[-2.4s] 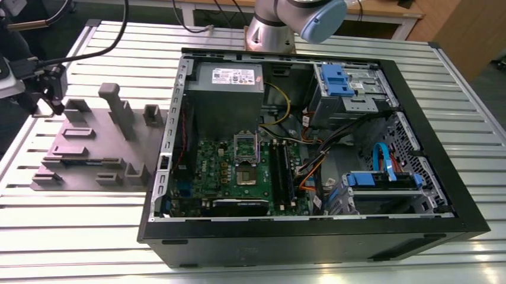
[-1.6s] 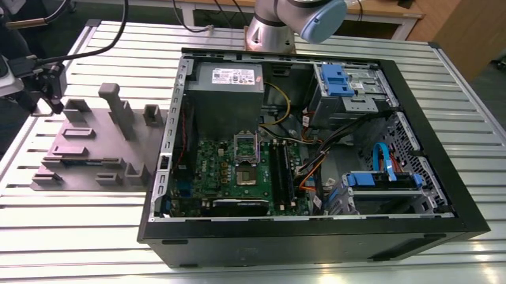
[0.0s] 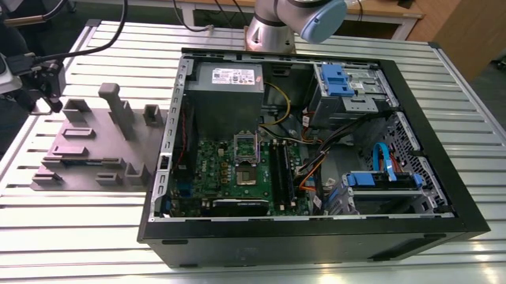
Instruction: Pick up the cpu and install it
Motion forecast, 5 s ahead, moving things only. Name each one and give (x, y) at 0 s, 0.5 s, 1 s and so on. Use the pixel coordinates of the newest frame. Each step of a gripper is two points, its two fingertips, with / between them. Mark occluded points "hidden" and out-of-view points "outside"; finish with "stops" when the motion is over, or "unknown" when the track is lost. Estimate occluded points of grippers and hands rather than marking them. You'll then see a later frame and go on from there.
square silver CPU chip: (42, 108) (41, 107) (40, 106) (39, 105) (39, 104) (37, 103) (36, 101) (35, 100) stops
gripper: (60, 115)/(37, 114) (60, 114)/(37, 114) (59, 113)/(36, 113) (59, 112)/(35, 112) (57, 110)/(33, 110) (55, 108)/(31, 108) (54, 106)/(30, 106) stops

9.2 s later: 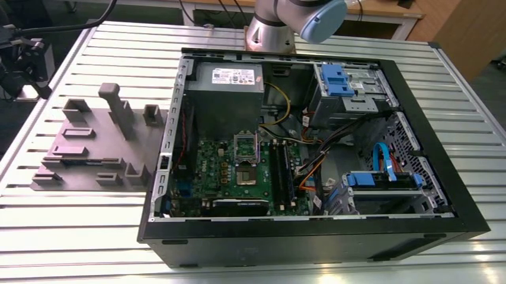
square silver CPU chip: (28, 94) (28, 93) (26, 91) (22, 86) (18, 80) (14, 75) (9, 70) (6, 66) (15, 66) (30, 67) (47, 68)
gripper: (48, 101)/(24, 101) (48, 101)/(23, 100) (47, 100)/(22, 100) (45, 97)/(19, 96) (40, 91)/(14, 91) (36, 85)/(9, 85) (30, 78)/(3, 78) (27, 75)/outside (35, 75)/(7, 75) (51, 76)/(24, 75) (67, 76)/(40, 75)

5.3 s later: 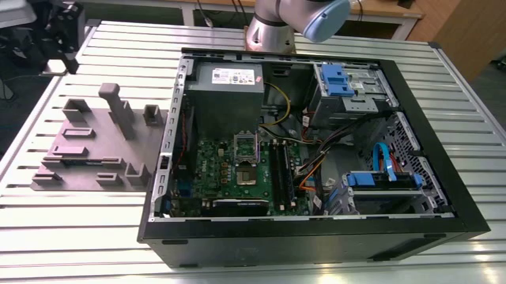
square silver CPU chip: (55, 68) (72, 68) (88, 69) (104, 69) (119, 70) (130, 70) (142, 71) (153, 71) (165, 72) (180, 72) (195, 73)
gripper: (77, 76)/(50, 75) (93, 76)/(66, 76) (108, 77)/(82, 76) (123, 77)/(97, 76) (136, 77)/(110, 77) (147, 77)/(121, 77) (158, 78)/(132, 77) (169, 78)/(144, 77) (181, 78)/(156, 77) (194, 78)/(169, 78) (209, 79)/(184, 78)

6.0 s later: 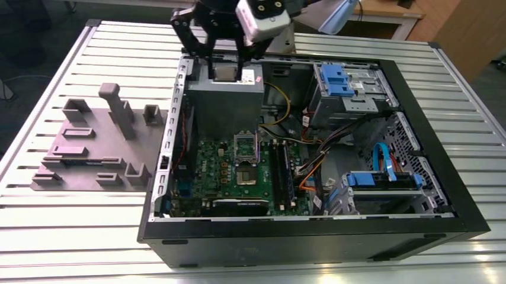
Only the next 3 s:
square silver CPU chip: (225, 74) (231, 80) (236, 86) (242, 92) (251, 95) (258, 98) (262, 102)
gripper: (238, 79)/(214, 79) (251, 80)/(228, 80) (253, 87)/(229, 87) (255, 96)/(231, 96) (264, 100)/(240, 100) (273, 102)/(250, 102) (275, 106)/(251, 106)

